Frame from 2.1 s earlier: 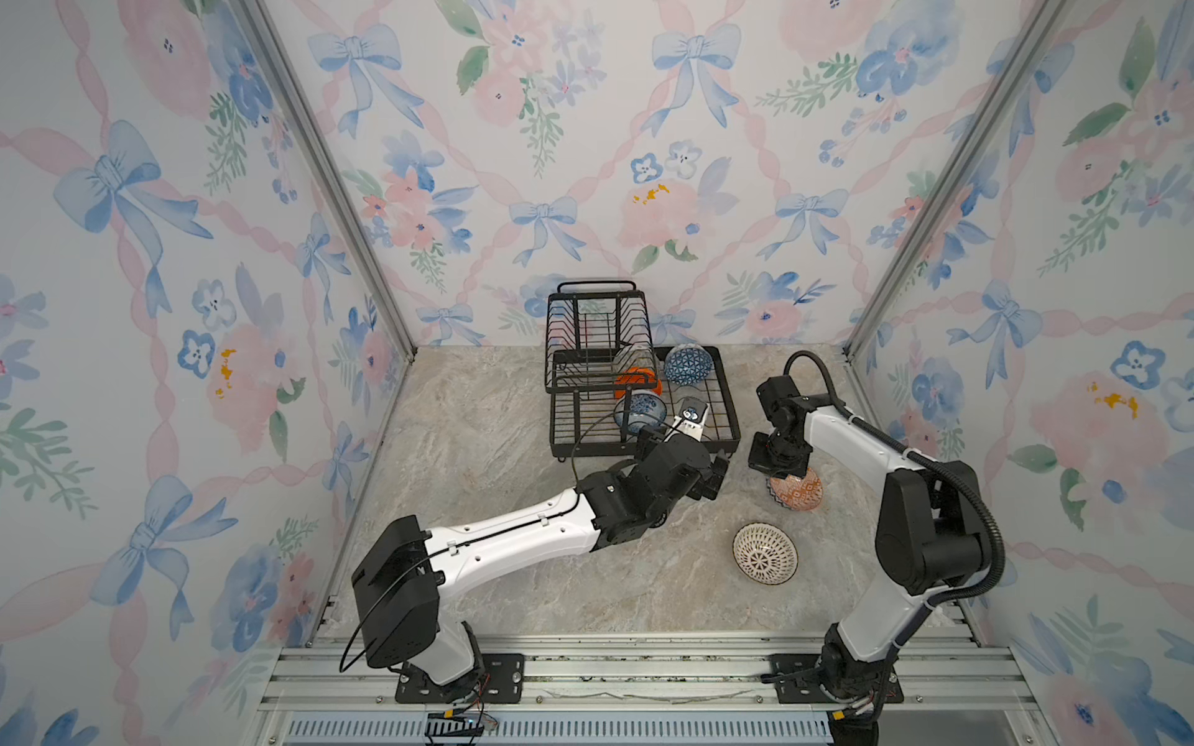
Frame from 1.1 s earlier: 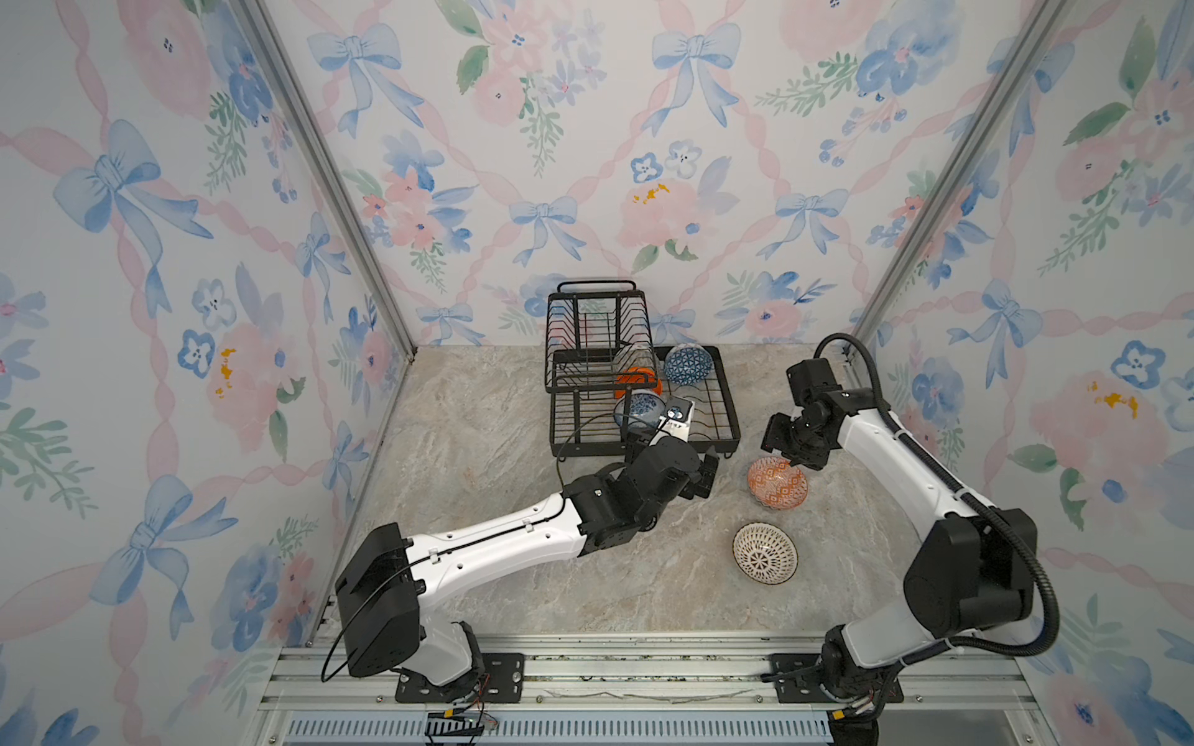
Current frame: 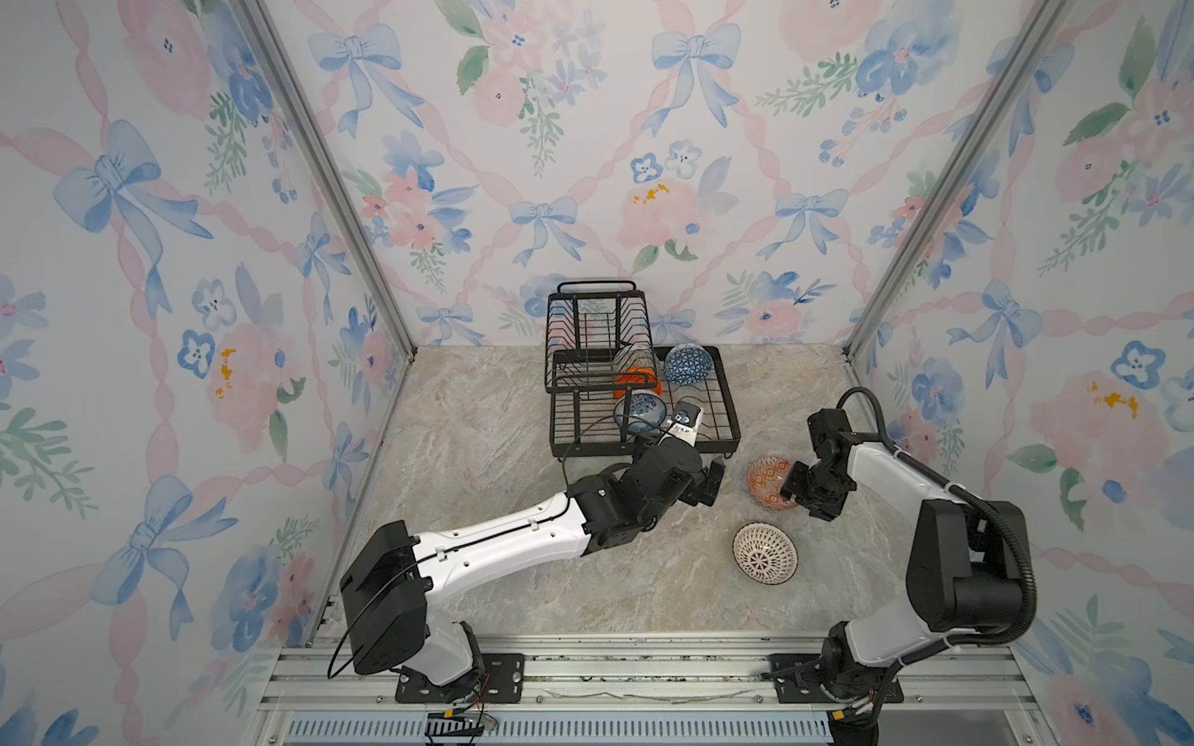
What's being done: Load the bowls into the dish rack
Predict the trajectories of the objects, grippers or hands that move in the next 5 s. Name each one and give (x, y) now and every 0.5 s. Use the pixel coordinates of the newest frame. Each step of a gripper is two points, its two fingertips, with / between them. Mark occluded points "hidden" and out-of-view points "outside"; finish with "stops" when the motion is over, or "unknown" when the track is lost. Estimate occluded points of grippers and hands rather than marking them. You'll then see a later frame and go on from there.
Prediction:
orange patterned bowl: (774, 483) (773, 480) (774, 466) (778, 408) (769, 356) (752, 341) (742, 343) (735, 352) (728, 355) (721, 349) (701, 322)
robot's left gripper: (667, 438)/(719, 459) (665, 437)/(716, 458) (658, 444)/(710, 462) (683, 394)/(735, 399) (710, 371)/(758, 365) (702, 344)/(732, 335) (715, 343)/(725, 339) (710, 361)/(715, 360) (705, 364)/(708, 363) (697, 356)/(699, 355) (679, 331)/(681, 330)
robot's right gripper: (784, 499)/(810, 513) (791, 497)/(798, 502) (796, 492)/(798, 493) (800, 413)/(803, 414) (787, 366)/(790, 367) (765, 344)/(767, 344) (763, 345)/(766, 345) (758, 357)/(761, 358) (747, 356)/(759, 360) (732, 350)/(776, 364) (735, 333)/(774, 355)

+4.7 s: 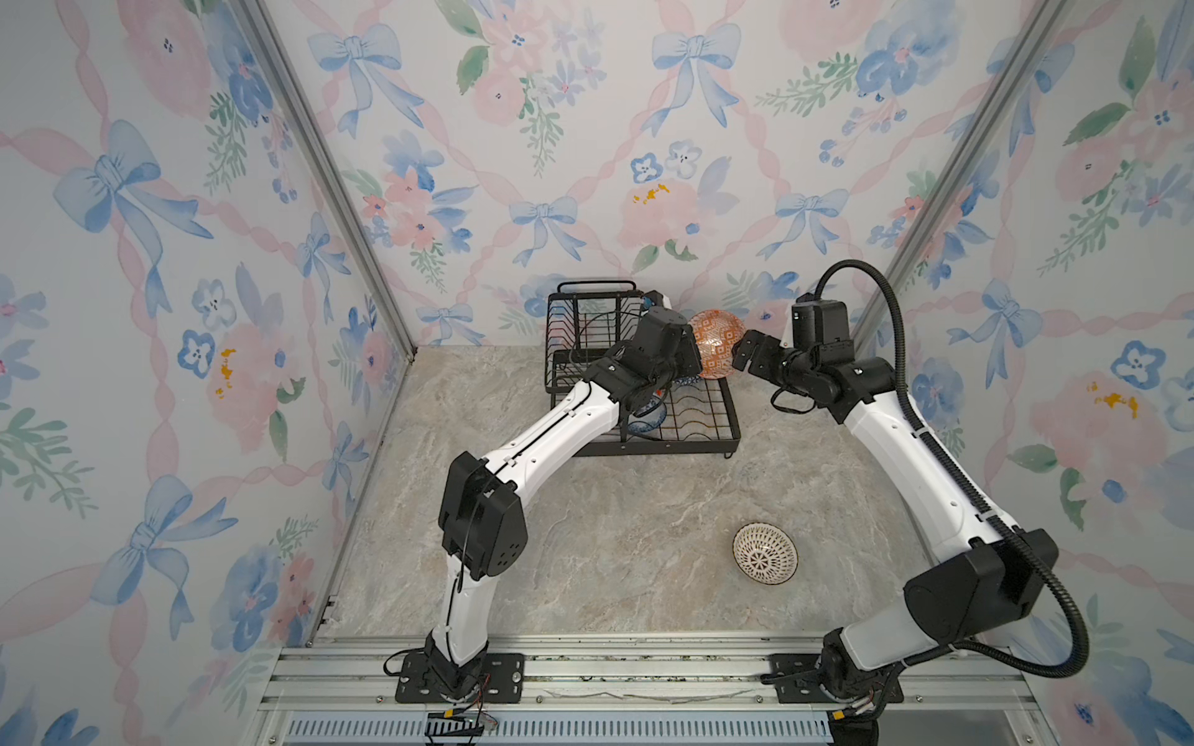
orange patterned bowl: (714, 343) (692, 308) (679, 293) (694, 300) (703, 313) (699, 313) (698, 313) (700, 314) (703, 317) (712, 323) (726, 330)
robot's left gripper: (688, 348)/(690, 347) (664, 315)/(666, 314) (649, 297)/(651, 296) (663, 299)/(665, 299) (673, 311)/(676, 311) (668, 309)/(670, 309) (667, 312)/(670, 312) (667, 312)/(679, 312) (661, 316)/(689, 316) (653, 328)/(699, 332) (660, 332)/(715, 351)
robot's right gripper: (736, 347)/(779, 365) (745, 307)/(781, 334) (748, 266)/(761, 311) (725, 249)/(719, 301) (709, 263)/(699, 307) (710, 275)/(704, 297) (706, 278)/(703, 285) (704, 282)/(703, 286) (705, 286)/(705, 289) (720, 288)/(720, 291) (739, 301)/(738, 304)

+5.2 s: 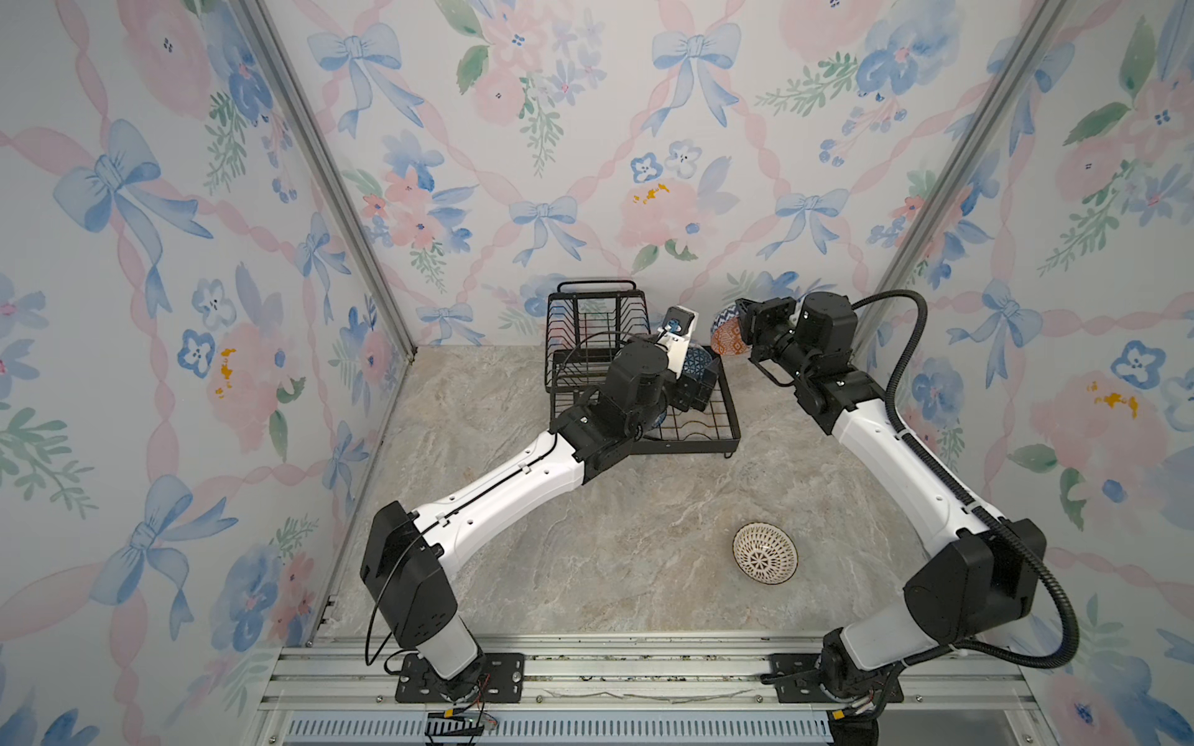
robot's left gripper: (663, 338)/(716, 361) (665, 348)/(712, 379) (669, 349)/(711, 385) (669, 355)/(708, 392) (668, 361)/(703, 398) (666, 360)/(700, 398) (664, 363)/(698, 401) stops
robot's right gripper: (739, 300)/(739, 303) (732, 307)/(732, 310) (720, 325)/(721, 328) (707, 343)/(707, 345) (700, 350)/(701, 352) (695, 350)/(695, 352) (687, 357)/(687, 359) (681, 356)/(681, 358) stops

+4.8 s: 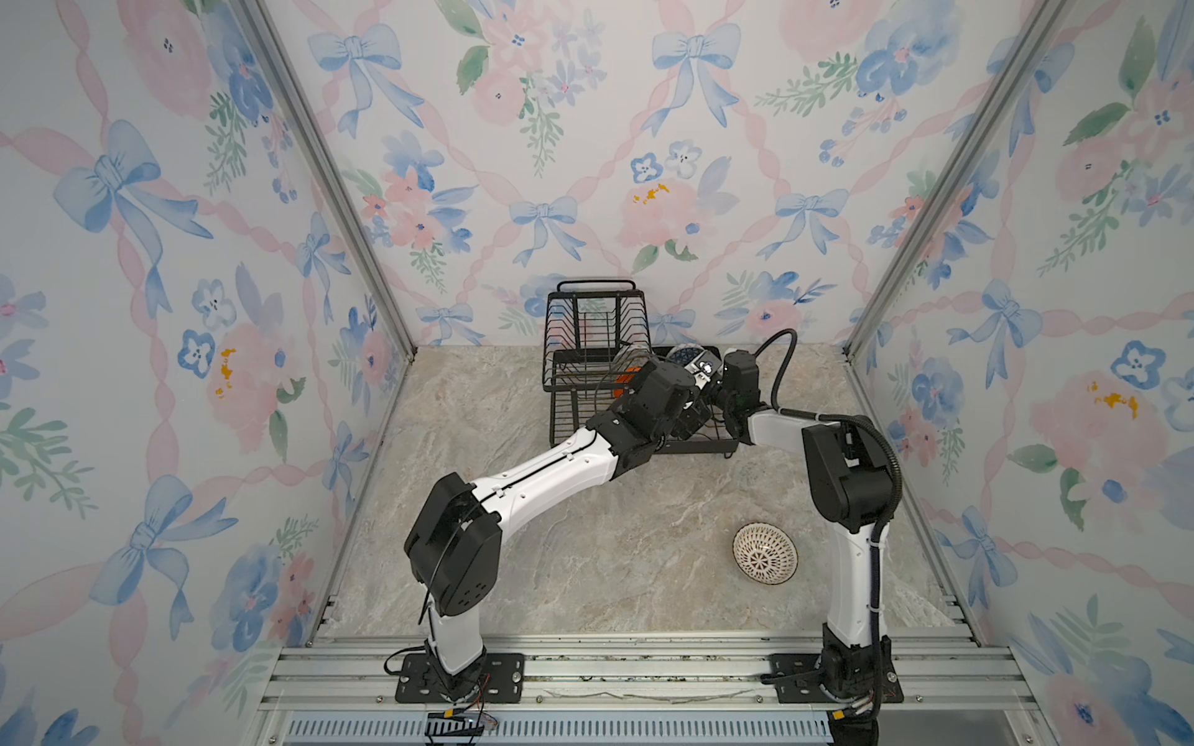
robot's right gripper: (679, 364)/(679, 366) (678, 367)/(679, 369) (677, 371)/(678, 373) (677, 376)/(678, 378) (678, 383)/(678, 385) (678, 385)/(678, 388) (678, 388)/(678, 394) (676, 391)/(676, 400) (673, 391)/(675, 404) stops

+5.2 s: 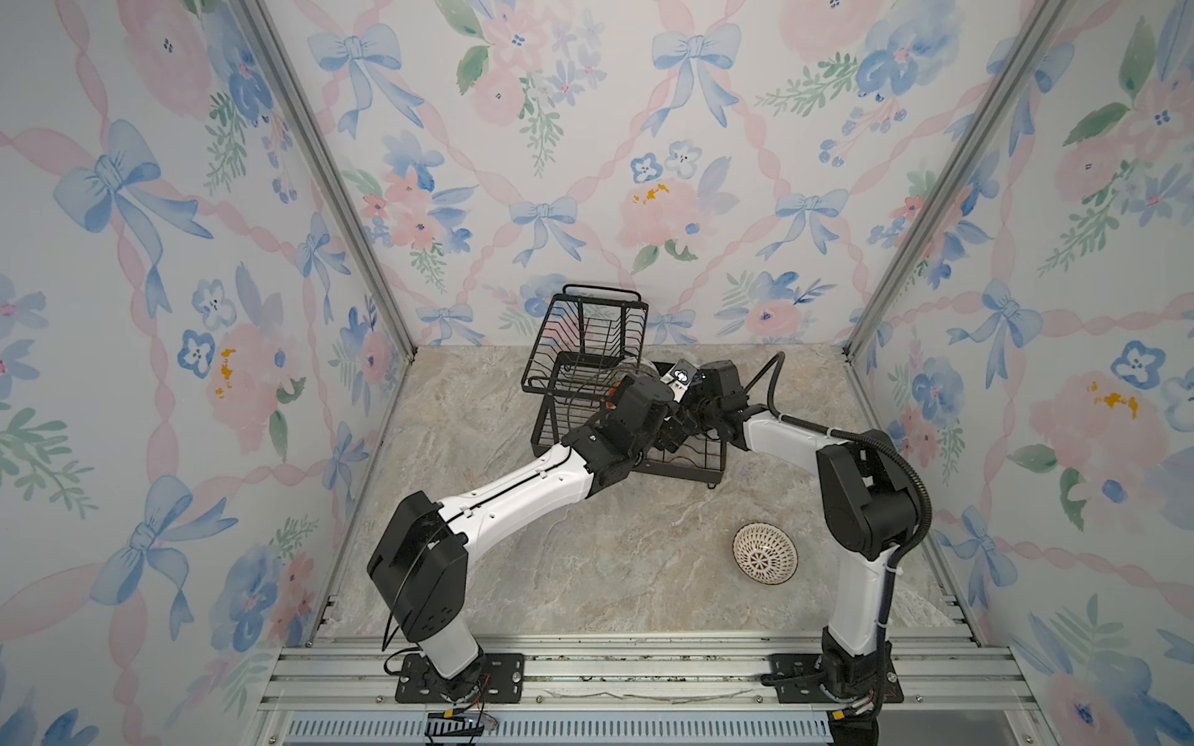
robot's left gripper: (642, 381)/(684, 412) (640, 380)/(681, 411) (640, 380)/(682, 410) (640, 380)/(682, 410) (641, 378)/(684, 408) (642, 378)/(685, 407) (641, 378)/(684, 407) (641, 379)/(684, 408) (640, 379)/(683, 408) (640, 376)/(685, 403) (647, 364)/(695, 388)
robot's right gripper: (673, 391)/(677, 411) (672, 391)/(678, 414) (673, 386)/(682, 417) (678, 375)/(692, 412) (714, 361)/(730, 398) (691, 344)/(702, 380) (675, 349)/(685, 385) (674, 352)/(685, 388) (680, 344)/(693, 379) (715, 366)/(744, 394) (727, 438)/(751, 450)

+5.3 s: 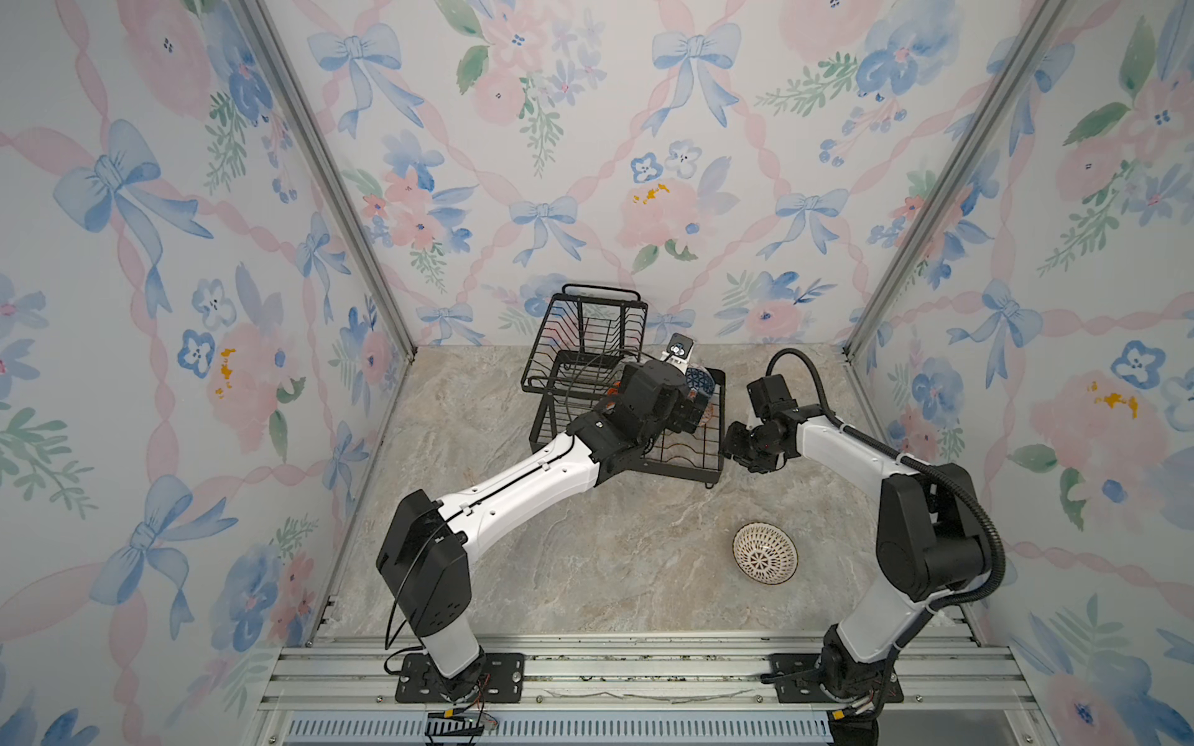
robot's left gripper: (650, 370)/(699, 392) (658, 381)/(707, 403) (666, 385)/(714, 407) (677, 404)/(727, 428) (655, 413)/(706, 437) (656, 434)/(706, 461) (673, 463)/(725, 492) (690, 504)/(740, 533) (683, 513)/(732, 542) (679, 505)/(727, 533) (673, 497)/(720, 521)
robot's right gripper: (718, 452)/(738, 461) (717, 444)/(724, 447) (722, 432)/(724, 433) (718, 417)/(727, 419) (738, 395)/(771, 404) (780, 414)/(832, 426) (812, 457)/(868, 475) (788, 523)/(840, 543) (776, 546)/(820, 571) (772, 555)/(797, 570) (759, 544)/(769, 549)

